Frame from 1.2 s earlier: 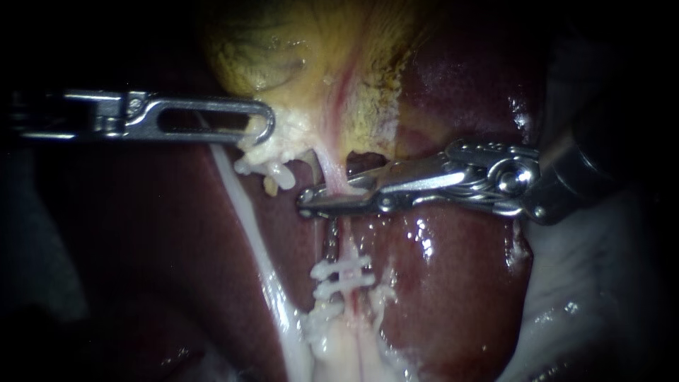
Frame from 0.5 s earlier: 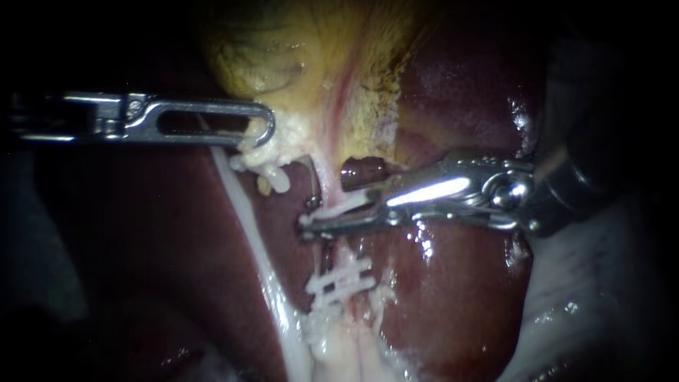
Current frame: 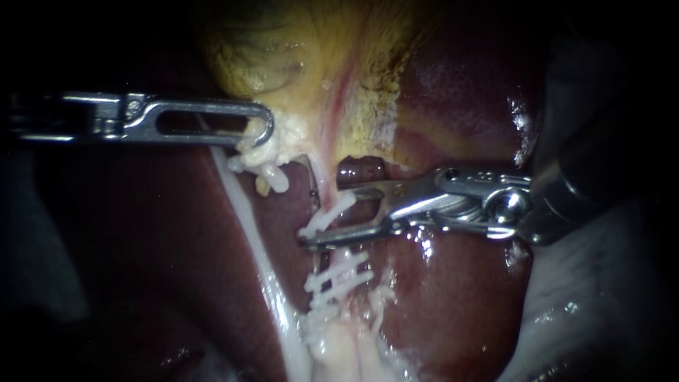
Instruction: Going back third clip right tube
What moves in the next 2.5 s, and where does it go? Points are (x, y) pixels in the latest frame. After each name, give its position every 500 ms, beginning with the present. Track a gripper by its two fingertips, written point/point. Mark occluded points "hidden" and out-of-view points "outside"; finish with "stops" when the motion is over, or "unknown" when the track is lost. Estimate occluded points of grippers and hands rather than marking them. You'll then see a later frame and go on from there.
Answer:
white surgical clip: (328, 214) (329, 213) (330, 211) (328, 210) (338, 209) (351, 208)
left gripper: (273, 122)/(268, 131) (271, 121)/(266, 130) (268, 121)/(264, 129) (268, 122)/(263, 130) (283, 128)/(279, 137) (314, 140)/(309, 149)
right gripper: (346, 194)/(302, 244) (349, 196)/(323, 248) (352, 197)/(344, 251) (388, 178)/(389, 241) (405, 169)/(409, 236) (407, 168)/(412, 236)

